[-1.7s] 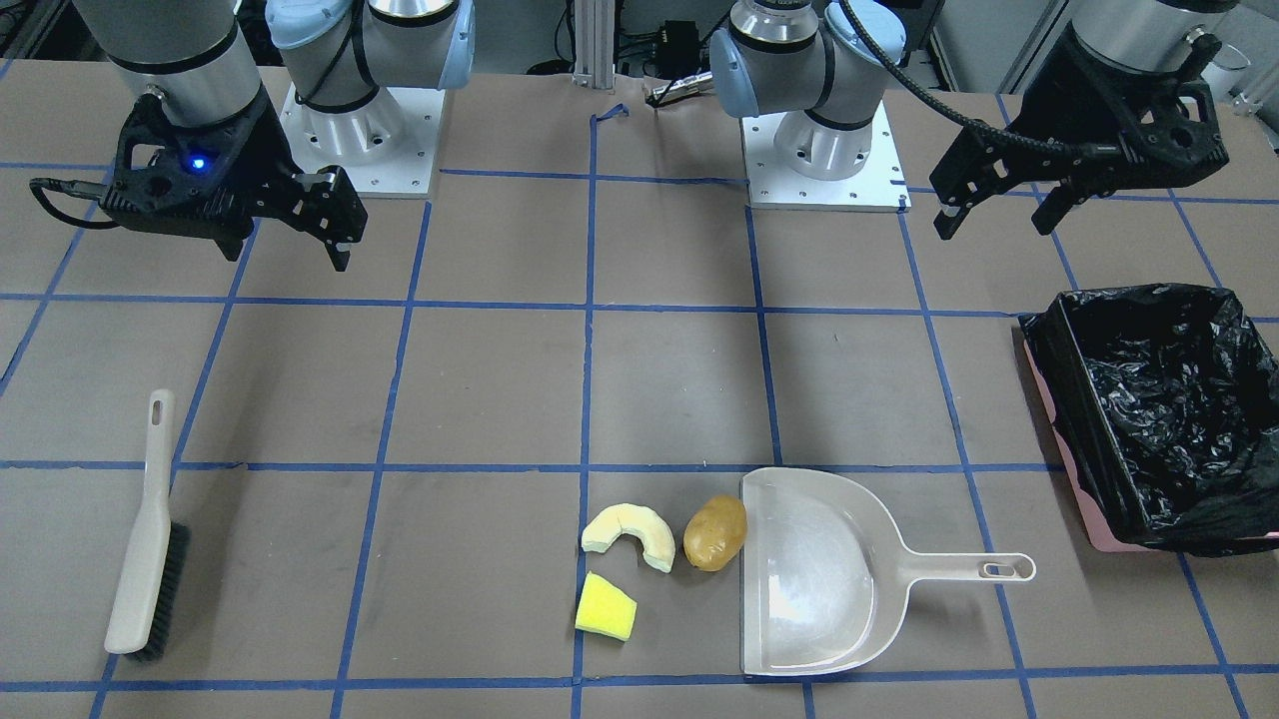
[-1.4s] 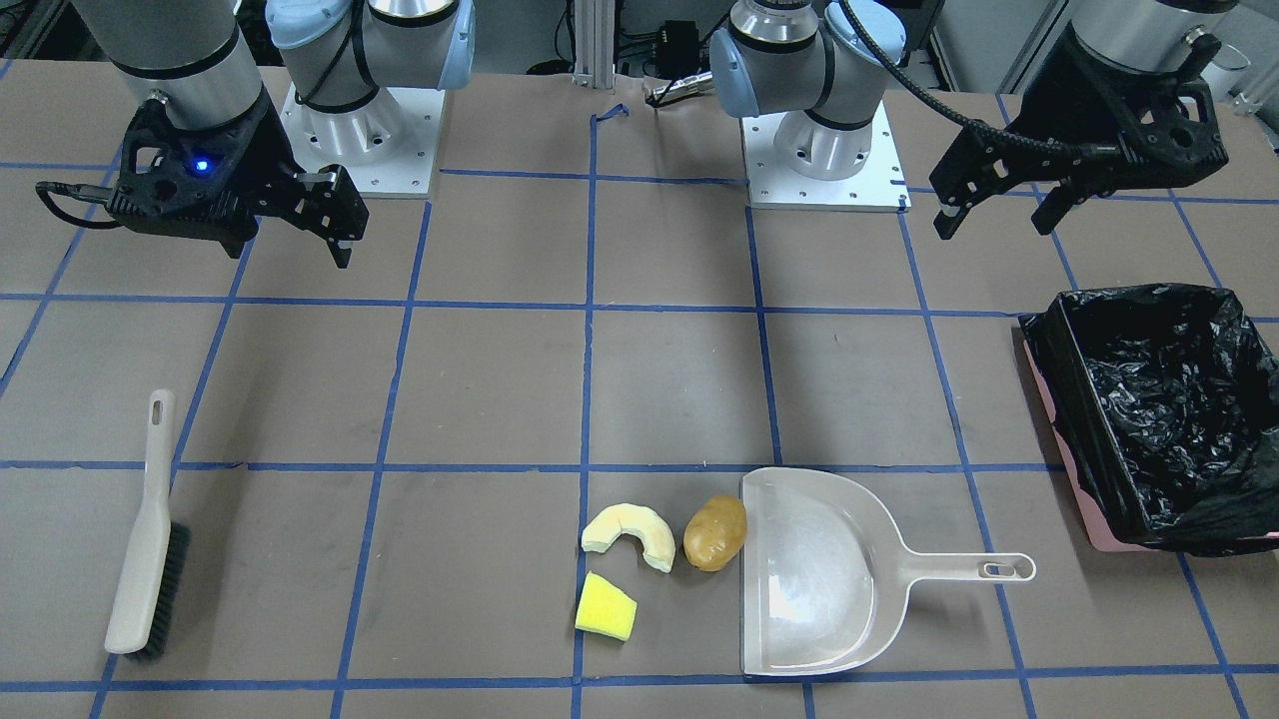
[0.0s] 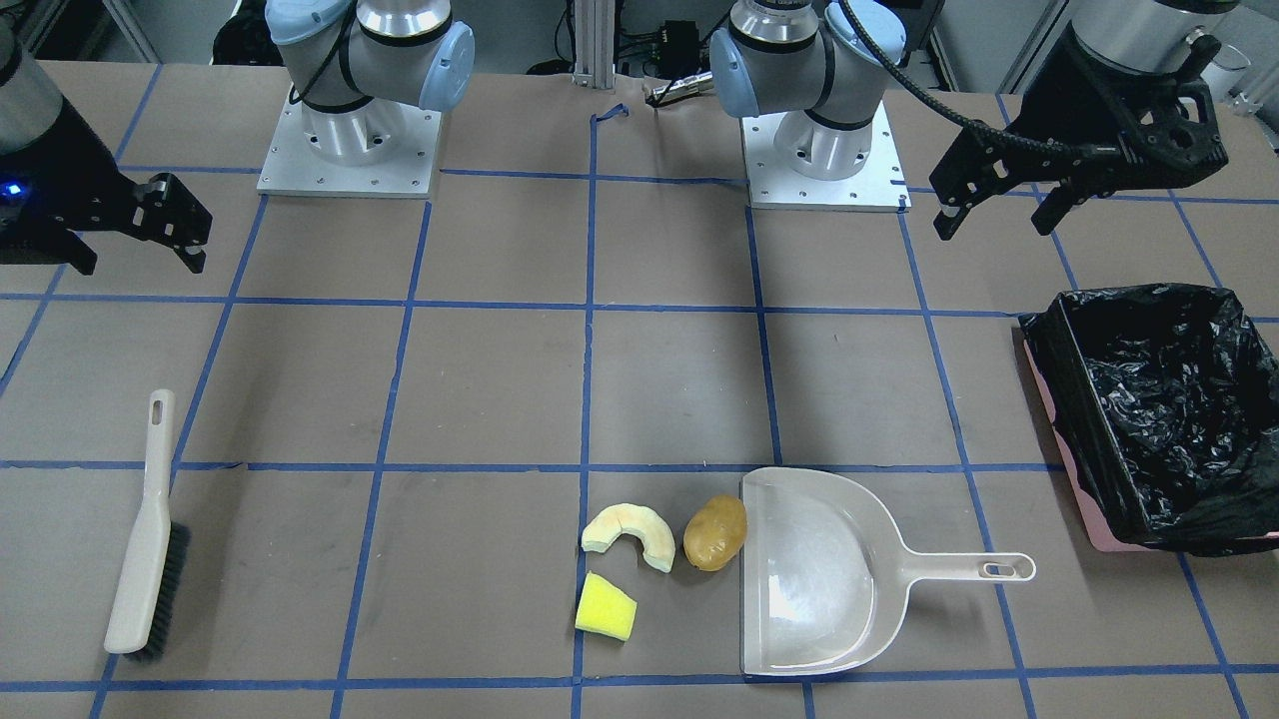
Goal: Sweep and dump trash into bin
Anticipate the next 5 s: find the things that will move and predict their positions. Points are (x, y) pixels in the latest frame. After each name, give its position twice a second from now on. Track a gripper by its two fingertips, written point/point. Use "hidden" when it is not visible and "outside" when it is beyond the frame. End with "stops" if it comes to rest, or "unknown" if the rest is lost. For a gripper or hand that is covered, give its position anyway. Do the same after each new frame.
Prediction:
white hand brush: (148, 543) (148, 543) (148, 543) (148, 543) (148, 543) (147, 543) (145, 543) (149, 544) (163, 545) (178, 547) (207, 539)
robot's right gripper: (200, 269)/(98, 270) (179, 304)/(87, 307) (186, 364)/(102, 367) (188, 401)/(106, 404) (197, 416)/(119, 419) (202, 420)/(128, 423) (190, 424)/(146, 426) (176, 425)/(153, 426) (173, 424)/(150, 426) (203, 423)/(179, 426) (243, 421)/(218, 424)

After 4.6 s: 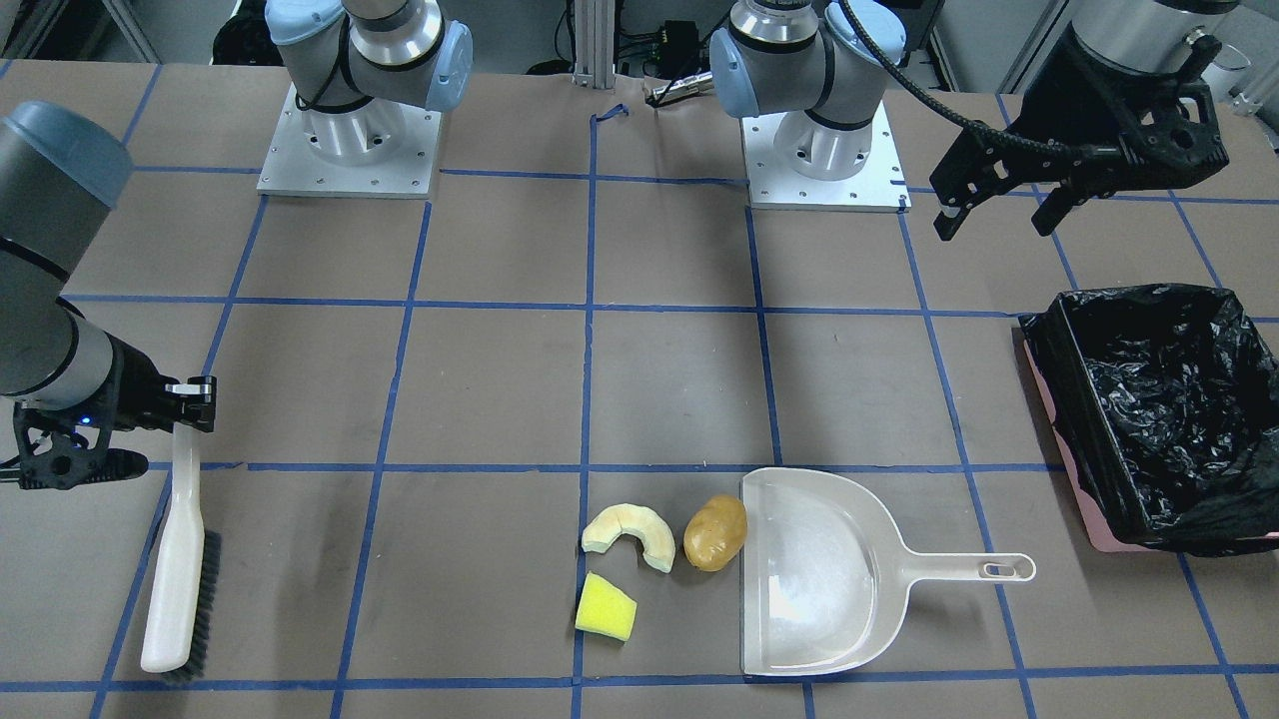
white hand brush: (180, 547) (212, 538) (244, 528) (289, 523) (346, 523) (404, 523) (441, 525) (477, 526) (504, 526) (520, 525) (536, 523)
robot's left gripper: (1030, 232)/(941, 236) (1026, 244)/(937, 248) (1031, 325)/(938, 307) (1030, 474)/(952, 412) (1009, 581)/(976, 501) (979, 611)/(963, 534) (970, 611)/(956, 539) (967, 598)/(960, 563) (963, 586)/(962, 578) stops
robot's right gripper: (210, 423)/(185, 426) (249, 420)/(225, 423) (276, 403)/(251, 405) (321, 387)/(298, 388) (386, 395)/(363, 395) (437, 395)/(414, 395) (463, 402)/(441, 401) (512, 406)/(491, 405) (533, 410)/(512, 410) (544, 409)/(524, 408) (565, 405)/(545, 404)

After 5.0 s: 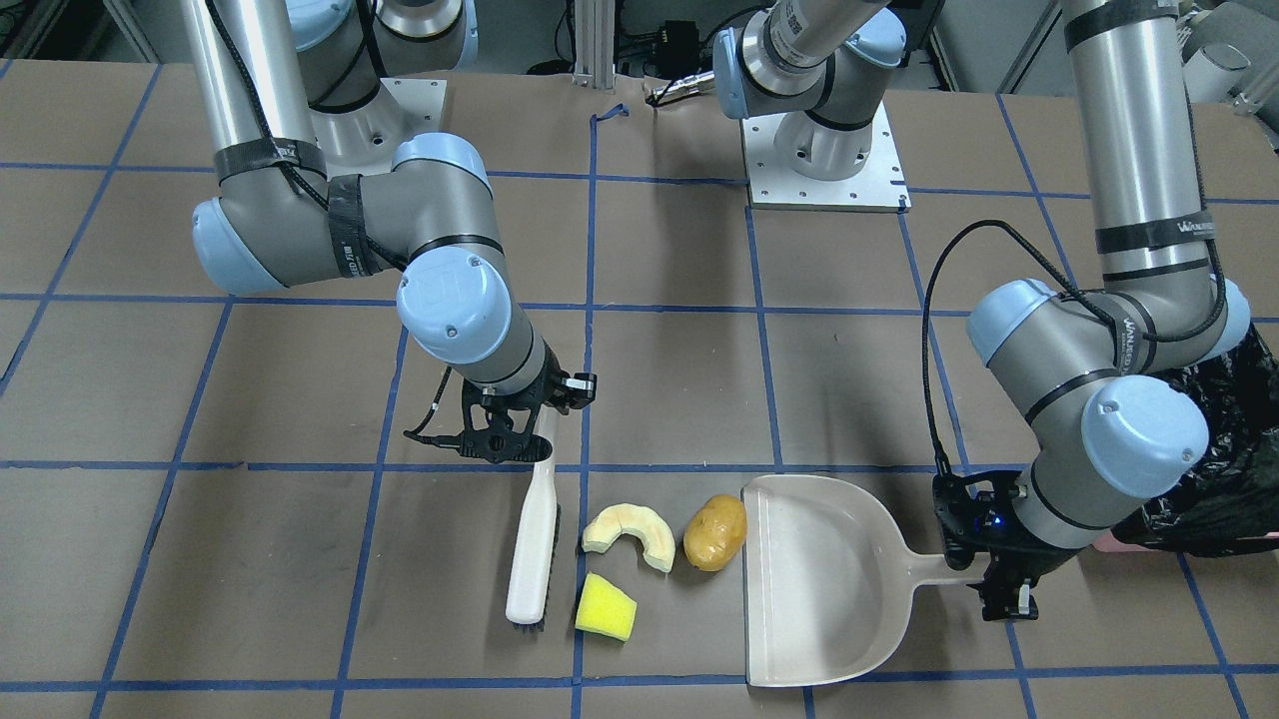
white hand brush: (536, 523) (561, 520) (596, 519) (638, 522) (680, 524) (717, 526) (752, 527) (778, 522) (768, 520) (748, 518) (720, 516)
brown potato: (715, 531) (715, 531) (728, 531) (737, 512) (750, 499) (772, 505) (793, 510) (813, 511) (808, 512) (797, 513) (789, 513)
pale curved melon slice: (630, 531) (630, 531) (662, 538) (699, 552) (733, 565) (763, 575) (787, 583) stops
yellow sponge piece: (605, 607) (605, 607) (631, 612) (670, 618) (707, 621) (737, 622) (761, 623) stops
robot's right gripper: (565, 405)/(544, 404) (594, 404)/(574, 402) (633, 404)/(613, 402) (678, 412)/(658, 409) (715, 410)/(695, 407) (749, 412)/(729, 408) (787, 414)/(766, 410) (819, 402)/(798, 398) (805, 404)/(784, 400) (781, 403)/(760, 398) (756, 403)/(735, 398)

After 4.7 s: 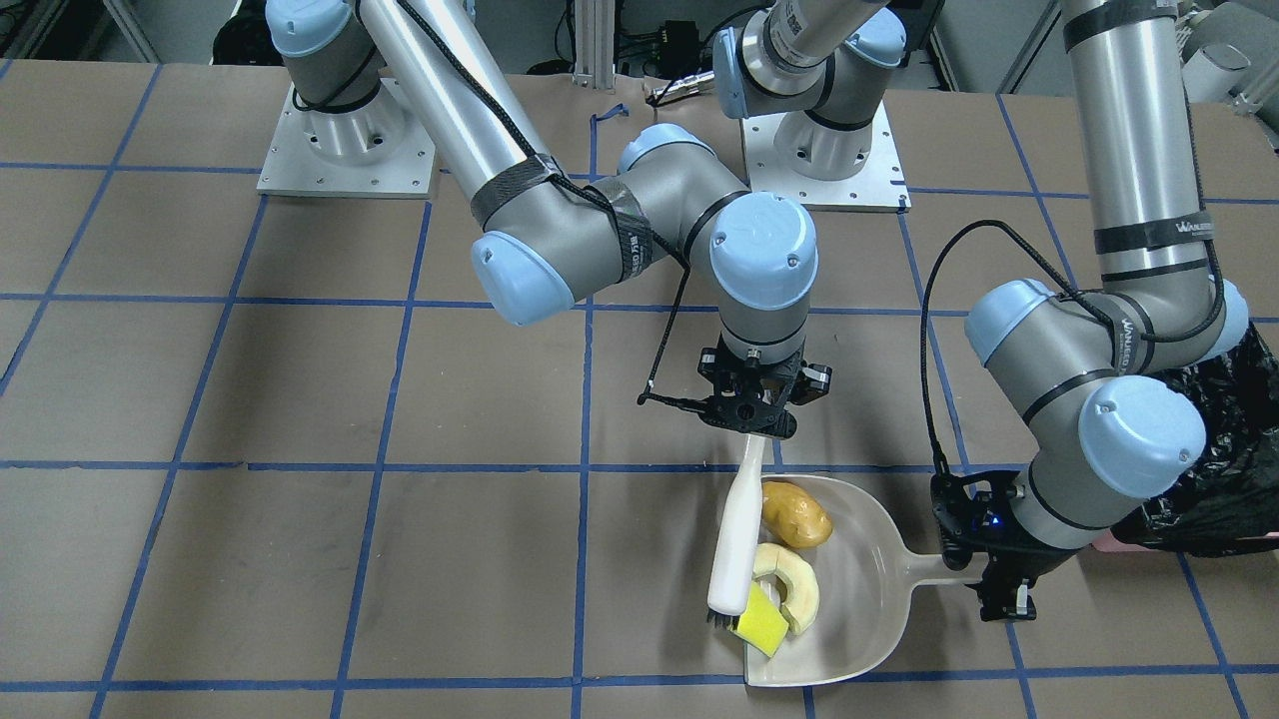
white hand brush: (739, 517) (705, 516) (615, 526) (519, 538) (439, 550) (385, 561) (329, 574) (269, 587) (220, 589) (192, 588) (174, 585)
robot's right gripper: (772, 403)/(751, 399) (737, 400)/(716, 396) (657, 391)/(635, 386) (546, 396)/(523, 392) (479, 412)/(454, 408) (422, 423)/(397, 420) (370, 435)/(344, 434) (306, 449)/(280, 449) (258, 453)/(232, 453) (224, 455)/(199, 455) (221, 457)/(195, 458)

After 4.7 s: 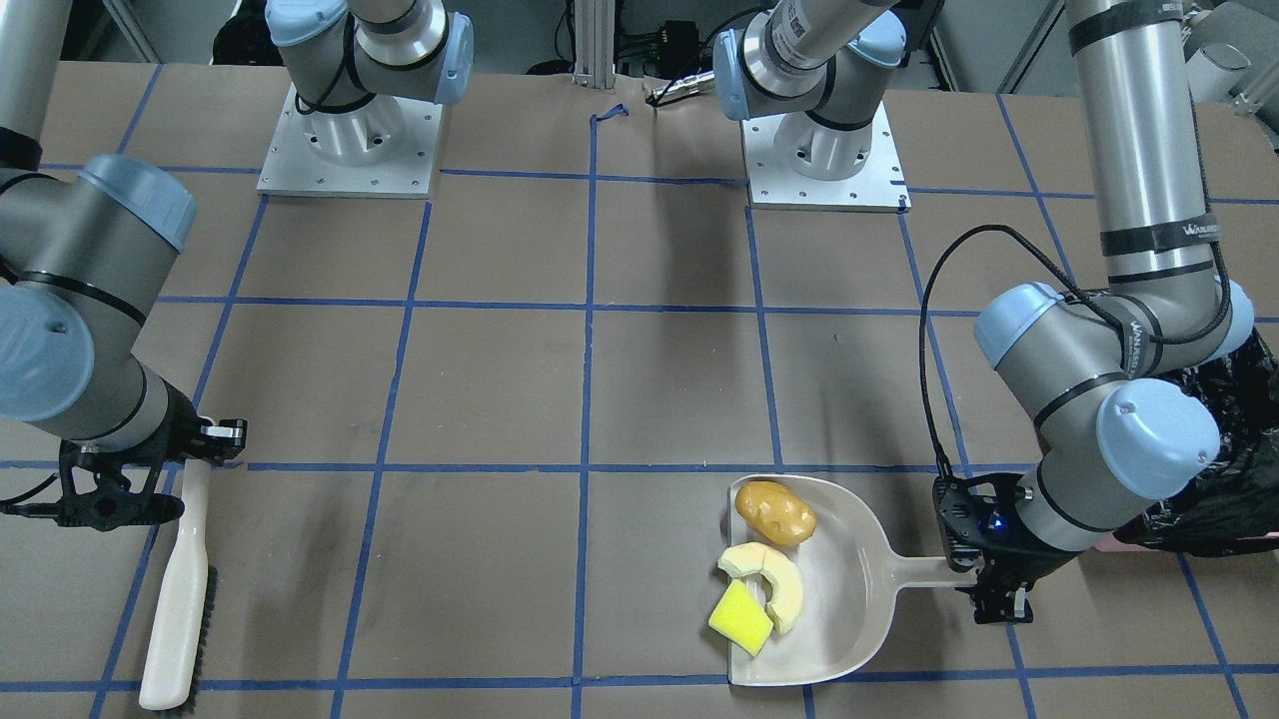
white hand brush: (180, 587) (169, 584) (157, 581) (149, 578) (142, 576) (136, 574) (133, 572) (131, 571) (130, 569) (133, 565) (137, 561)
white dustpan: (829, 579) (829, 586) (829, 594) (844, 587) (874, 567) (903, 547) (975, 490) (1062, 420) (1149, 349) (1187, 330) (1220, 323)
brown potato: (773, 513) (772, 521) (770, 529) (784, 522) (812, 500) (840, 477) (909, 423) (994, 357) (1079, 291) (1117, 275) (1151, 272)
pale curved melon slice: (767, 583) (768, 593) (769, 602) (784, 596) (812, 574) (840, 551) (908, 495) (993, 425) (1077, 355) (1118, 337) (1153, 332)
yellow sponge piece: (741, 619) (741, 631) (741, 643) (757, 639) (787, 618) (817, 597) (889, 538) (976, 465) (1063, 391) (1104, 372) (1140, 366)
robot's left gripper: (955, 594)/(953, 587) (956, 596)/(954, 588) (953, 600)/(951, 593) (955, 602)/(952, 595) (973, 592)/(970, 584) (1020, 556)/(1017, 548) (1089, 491)/(1085, 484) (1190, 410)/(1186, 404) outside/(1275, 345) outside outside
robot's right gripper: (220, 456)/(195, 457) (221, 457)/(196, 457) (204, 454)/(180, 454) (197, 453)/(173, 452) (188, 457)/(164, 455) (182, 454)/(158, 453) (177, 450)/(153, 450) (177, 449)/(153, 449) (177, 449)/(153, 448) stops

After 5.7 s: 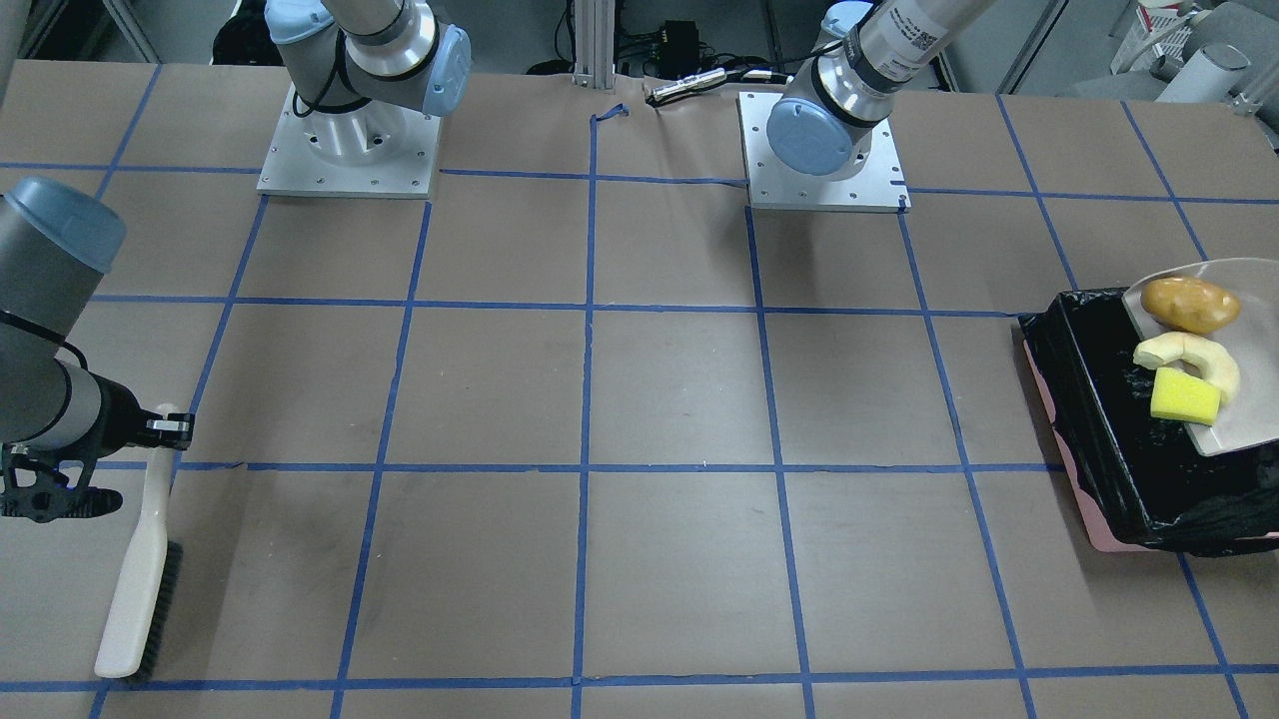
white dustpan: (1255, 350) (1262, 348) (1268, 346) (1275, 344) (1276, 349) (1272, 357) (1254, 370) (1234, 384) (1186, 429) (1075, 489) (962, 550)
brown potato: (1189, 306) (1195, 304) (1201, 302) (1207, 300) (1142, 331) (1092, 356) (1090, 358) (1087, 359) hidden hidden hidden
pale curved melon slice: (1191, 364) (1197, 362) (1203, 361) (1209, 360) (1191, 373) (1168, 381) (1136, 371) (1105, 362) hidden hidden hidden
yellow sponge piece: (1185, 397) (1189, 396) (1193, 395) (1197, 394) (1193, 412) (1189, 425) hidden hidden hidden hidden hidden
robot's left gripper: outside outside outside outside outside outside outside outside outside (1201, 486)/(1197, 478) (1074, 557)/(1071, 549)
robot's right gripper: (184, 441)/(161, 440) (189, 440)/(162, 439) (199, 438)/(151, 437) (194, 432)/(122, 431) (204, 398)/(113, 398) (256, 338)/(156, 342) (311, 302)/(209, 304) (331, 287)/(228, 291) (340, 284)/(237, 290) (335, 281)/(230, 285) (339, 262)/(235, 267)

